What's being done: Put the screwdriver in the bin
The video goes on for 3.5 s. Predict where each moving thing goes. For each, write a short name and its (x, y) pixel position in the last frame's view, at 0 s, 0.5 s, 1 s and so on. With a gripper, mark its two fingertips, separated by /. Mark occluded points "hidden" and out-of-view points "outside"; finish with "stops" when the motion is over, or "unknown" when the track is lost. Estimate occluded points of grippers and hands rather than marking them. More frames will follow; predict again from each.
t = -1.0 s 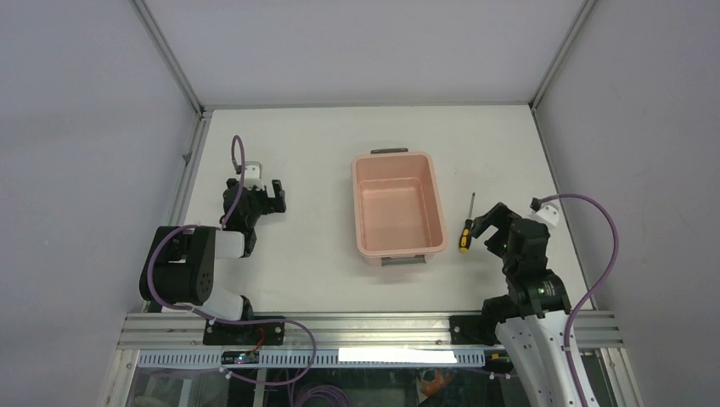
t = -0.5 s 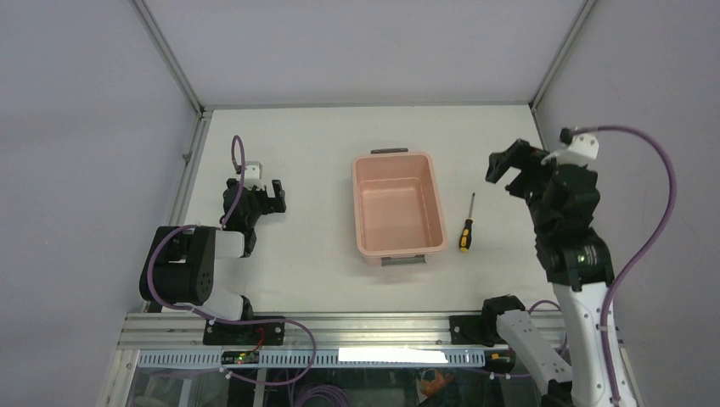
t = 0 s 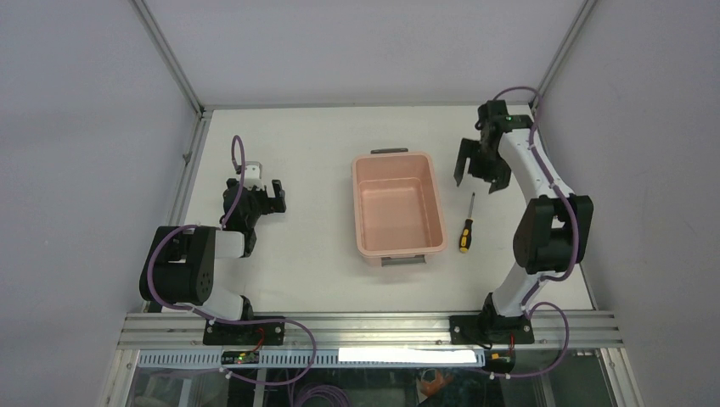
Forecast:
black and yellow screwdriver: (467, 228) (467, 228) (479, 190) (441, 191) (392, 225) stops
robot's right gripper: (460, 183)/(489, 190) (464, 234)/(469, 236) (477, 196)/(482, 197) (431, 196)/(437, 196) (392, 233)/(397, 232) (388, 237)/(404, 235) (383, 205)/(417, 200) (436, 179)/(473, 177)

